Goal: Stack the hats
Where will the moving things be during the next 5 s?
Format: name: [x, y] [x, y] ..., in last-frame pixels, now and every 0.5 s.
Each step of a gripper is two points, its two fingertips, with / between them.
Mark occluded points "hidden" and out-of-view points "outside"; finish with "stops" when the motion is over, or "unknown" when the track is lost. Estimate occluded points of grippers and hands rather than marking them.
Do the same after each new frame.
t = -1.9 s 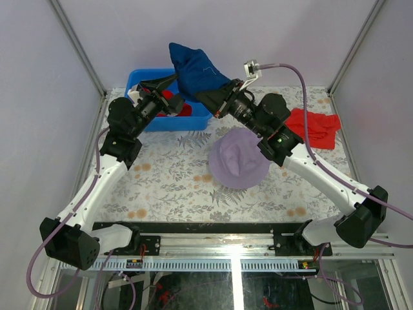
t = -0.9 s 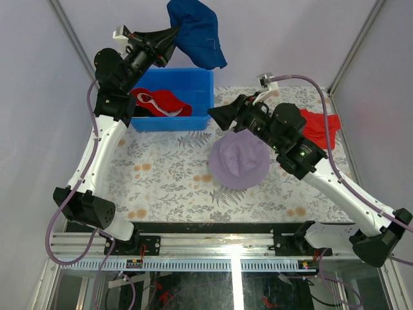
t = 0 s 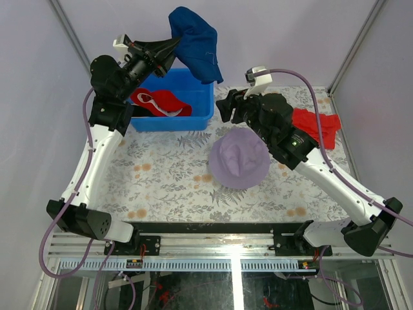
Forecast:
dark blue bucket hat: [196, 44] [199, 48] [202, 53] [214, 54] [215, 77] [212, 92] [215, 98] [219, 103] [224, 108] [228, 119] [232, 135]
robot's left gripper: [180, 38]/[180, 38] [182, 46]/[182, 45] [181, 57]/[181, 56] [176, 68]/[164, 42] [181, 70]/[169, 44] [178, 94]/[170, 69] [213, 129]/[209, 103] stops
robot's right gripper: [217, 101]/[231, 97] [215, 86]/[231, 81] [220, 75]/[220, 75] [236, 55]/[236, 55] [229, 61]/[229, 61] [222, 67]/[222, 67] [223, 67]/[223, 67] [230, 77]/[230, 77] [240, 101]/[240, 101] [245, 128]/[245, 128] [250, 150]/[250, 150]

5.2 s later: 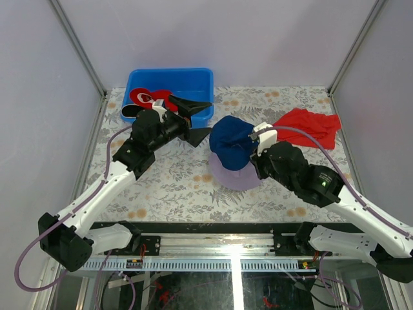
dark blue bucket hat: [234, 142] [237, 146] [239, 151] stops
robot's left gripper: [212, 128]/[211, 104] [204, 151]/[205, 129] [205, 153]/[208, 132] [206, 154]/[210, 133] [190, 142]/[196, 123] [192, 150]/[200, 133] [191, 154]/[200, 138] [192, 156]/[201, 140] [196, 160]/[201, 148] [211, 151]/[211, 139] [213, 151]/[213, 143]
robot's right gripper: [251, 158]/[251, 158] [256, 167]/[258, 166] [258, 175]/[268, 170] [260, 174]/[275, 170] [261, 131]/[276, 133] [273, 139]/[281, 147] [267, 148]/[272, 155] [267, 151]/[267, 151] stops

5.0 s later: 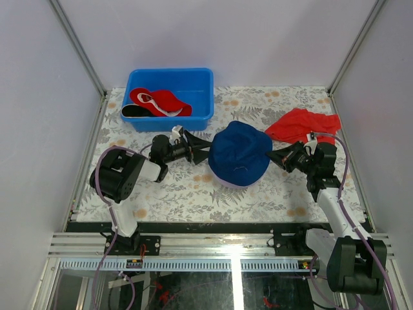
dark blue bucket hat: [239, 154] [240, 154] [239, 160] [238, 160] [236, 160] [236, 160] [236, 160] [238, 158] [236, 158] [231, 159] [230, 159]
robot's left gripper: [213, 151]/[213, 143] [215, 153]/[215, 153] [209, 153]/[208, 153] [208, 153]/[208, 153] [206, 154]/[206, 148] [197, 149]/[198, 145] [218, 189]/[221, 181] [233, 189]/[235, 181] [221, 179]/[223, 170] [205, 169]/[206, 160] [195, 181]/[196, 170]
robot's right gripper: [266, 153]/[266, 153] [266, 154]/[266, 154] [268, 165]/[268, 165] [265, 164]/[268, 167] [275, 155]/[283, 161] [267, 140]/[273, 146] [263, 134]/[270, 140] [258, 132]/[264, 138] [258, 144]/[264, 150] [258, 161]/[265, 166] [259, 154]/[266, 159]

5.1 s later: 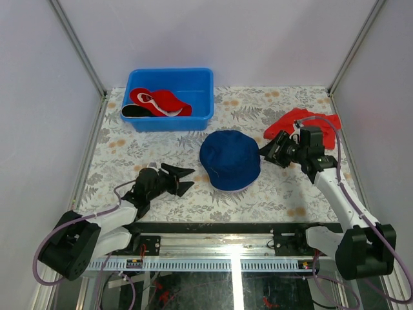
robot's left gripper: [195, 182]/[195, 171] [198, 178]/[198, 167] [199, 177]/[199, 166] [201, 175]/[201, 163] [201, 174]/[201, 163] [205, 172]/[205, 162] [206, 162]/[206, 162] [205, 164]/[205, 163] [207, 164]/[207, 164] [205, 168]/[206, 160] [183, 158]/[185, 147]
robot's right gripper: [258, 152]/[265, 157] [255, 140]/[261, 146] [251, 139]/[255, 145] [253, 143]/[253, 143] [256, 152]/[256, 152] [257, 151]/[257, 151] [257, 152]/[257, 152] [258, 153]/[258, 153] [259, 155]/[259, 155] [258, 148]/[263, 152] [261, 145]/[270, 151]

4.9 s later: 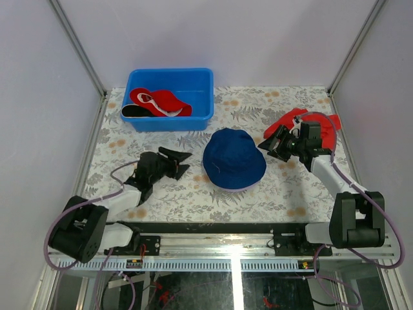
red bucket hat: [161, 103] [161, 103] [161, 103] [163, 103] [174, 99] [201, 87] [227, 76] [246, 88] [263, 105] [279, 122] [261, 134]
robot's left gripper: [190, 164]/[191, 154] [154, 110]/[158, 99] [142, 100]/[147, 89] [146, 98]/[150, 88] [151, 92]/[151, 92] [155, 49]/[155, 49] [205, 36]/[205, 36] [253, 76]/[253, 76] [258, 80]/[258, 80] [270, 93]/[270, 93] [242, 111]/[242, 111]
robot's right gripper: [259, 146]/[268, 152] [268, 142]/[278, 149] [272, 142]/[283, 148] [276, 139]/[288, 146] [278, 140]/[291, 147] [274, 111]/[284, 118] [260, 93]/[267, 98] [333, 110]/[347, 122] [334, 116]/[349, 129] [337, 117]/[352, 130] [333, 117]/[349, 129]

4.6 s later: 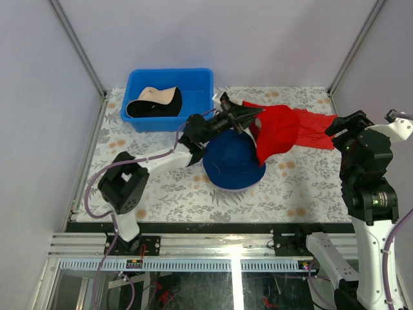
red bucket hat: [272, 130] [257, 135] [242, 140] [229, 146] [228, 154] stops
robot's left gripper: [261, 106]/[261, 106] [238, 109]/[238, 109] [221, 133]/[221, 133] [205, 147]/[205, 147] [207, 162]/[207, 162] [208, 169]/[208, 169] [208, 167]/[208, 167] [209, 168]/[209, 168] [209, 168]/[209, 168] stops
robot's right gripper: [337, 117]/[352, 130] [332, 117]/[347, 129] [320, 115]/[336, 126] [284, 127]/[296, 135] [272, 141]/[279, 151] [265, 143]/[270, 153] [254, 142]/[258, 153] [253, 138]/[254, 144] [256, 139]/[257, 146] [256, 137]/[258, 144] [251, 136]/[252, 141]

